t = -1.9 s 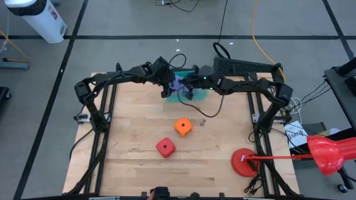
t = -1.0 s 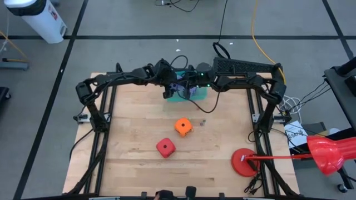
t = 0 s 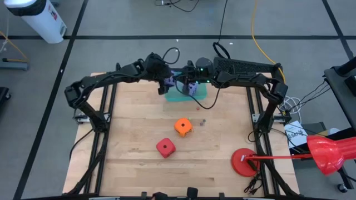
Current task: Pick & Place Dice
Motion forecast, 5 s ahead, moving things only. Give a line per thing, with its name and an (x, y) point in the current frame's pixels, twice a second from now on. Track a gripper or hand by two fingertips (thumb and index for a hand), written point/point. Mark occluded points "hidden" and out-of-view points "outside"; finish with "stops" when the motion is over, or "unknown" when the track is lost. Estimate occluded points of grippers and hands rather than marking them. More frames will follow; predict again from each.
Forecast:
purple die: (172, 78) (174, 80) (176, 82) (178, 84) (181, 84) (182, 93) (182, 92) (181, 91) (179, 90) stops
robot's left gripper: (173, 73)/(175, 87) (181, 72)/(183, 85) (177, 74)/(179, 87) (181, 76)/(182, 89) (185, 75)/(186, 88) (182, 71)/(184, 84) (175, 75)/(177, 88) (182, 101)/(182, 104) (184, 97)/(184, 98) (177, 83)/(177, 83) (168, 78)/(168, 78)
robot's right gripper: (180, 85)/(180, 85) (182, 88)/(182, 88) (182, 77)/(182, 77) (178, 82)/(178, 82) (180, 82)/(180, 82) (181, 80)/(181, 80) (189, 78)/(189, 78) (211, 91)/(211, 91) (218, 98)/(218, 98) stops

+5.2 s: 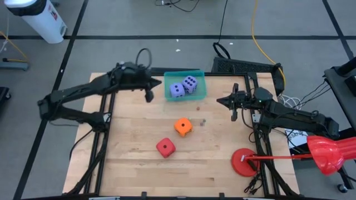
robot's left gripper: (161, 83)/(161, 83) (153, 96)/(153, 96) (153, 105)/(153, 106) (153, 107)/(153, 107) (153, 109)/(153, 110) (153, 110)/(153, 110) (153, 110)/(153, 111) stops
robot's right gripper: (218, 98)/(218, 98) (214, 100)/(214, 100) (203, 102)/(203, 101) (186, 115)/(187, 105) (183, 127)/(178, 114) (184, 134)/(177, 121) (186, 132)/(178, 119) (184, 136)/(176, 124) (181, 127)/(177, 113) (179, 132)/(181, 118) (181, 132)/(183, 118)

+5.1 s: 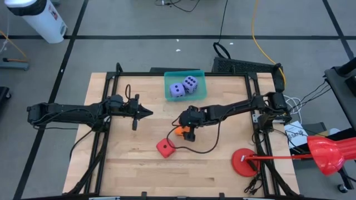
orange die: (182, 127) (182, 127) (182, 126) (183, 125) (184, 124) (185, 123) (185, 123) (184, 125) (184, 127) (184, 122) (184, 114)

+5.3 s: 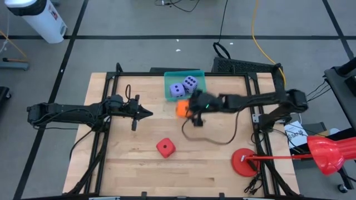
orange die: (184, 108) (200, 81) (199, 81) (195, 79) (186, 72) (177, 64) (175, 71) (176, 73) (176, 76) (175, 77) (175, 80)
hand on the right: outside outside outside outside outside (193, 188)/(199, 178) (189, 190)/(193, 179) (188, 192)/(192, 179) (187, 193)/(191, 180) (186, 195)/(189, 182) (184, 197)/(187, 184)
robot's left gripper: (153, 114)/(153, 114) (153, 113)/(153, 114) (153, 112)/(153, 113) (153, 112)/(153, 113) (153, 111)/(153, 112) (154, 110)/(154, 111) (154, 110)/(154, 111) (154, 110)/(154, 111) (159, 89)/(159, 89) (173, 79)/(173, 79) (173, 80)/(173, 80)
robot's right gripper: (185, 115)/(185, 101) (197, 85)/(204, 75) (197, 87)/(202, 76) (194, 82)/(198, 70) (185, 71)/(190, 59) (176, 70)/(181, 59) (173, 78)/(177, 66) (174, 78)/(178, 66) (174, 82)/(176, 69) (173, 83)/(175, 70) (172, 86)/(173, 72)

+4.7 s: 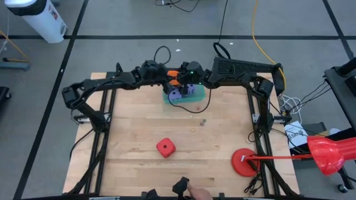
hand on the right: (185, 196)/(188, 182) (183, 197)/(186, 185) (191, 198)/(194, 187) outside outside outside outside outside outside outside outside
robot's left gripper: (174, 78)/(174, 78) (172, 82)/(172, 82) (171, 78)/(171, 78) (152, 84)/(152, 84) (148, 92)/(148, 92) (147, 91)/(147, 91) (149, 100)/(149, 101) (149, 107)/(149, 107) (147, 102)/(147, 103) (147, 104)/(147, 104) (148, 108)/(148, 108)
robot's right gripper: (172, 84)/(174, 71) (171, 86)/(172, 73) (171, 84)/(173, 70) (193, 72)/(194, 63) (214, 85)/(214, 85) (219, 99)/(219, 99) (220, 102)/(220, 102) (217, 105)/(217, 105) (202, 111)/(202, 109) (179, 137)/(175, 123) (172, 152)/(164, 138)

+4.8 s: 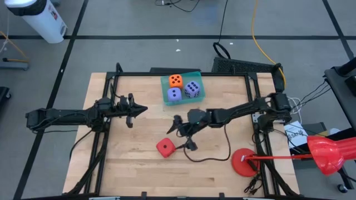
red die: (166, 148) (166, 148) (166, 148) (166, 148) (167, 148) (167, 148) (164, 140) (162, 129) (163, 126) (163, 122) (163, 122)
robot's left gripper: (148, 108)/(148, 108) (148, 107)/(148, 108) (148, 108)/(148, 108) (148, 108)/(148, 108) (148, 109)/(148, 109) (148, 108)/(148, 109) (148, 113)/(148, 113) (149, 113)/(149, 114) (149, 115)/(149, 115) (150, 118)/(150, 119) (152, 120)/(152, 120)
robot's right gripper: (175, 148)/(168, 133) (168, 156)/(159, 143) (169, 154)/(161, 141) (168, 153)/(160, 140) (169, 152)/(162, 139) (171, 154)/(164, 141) (168, 141)/(165, 127) (167, 131)/(167, 118) (168, 132)/(166, 118) (168, 121)/(169, 108) (171, 129)/(168, 115)

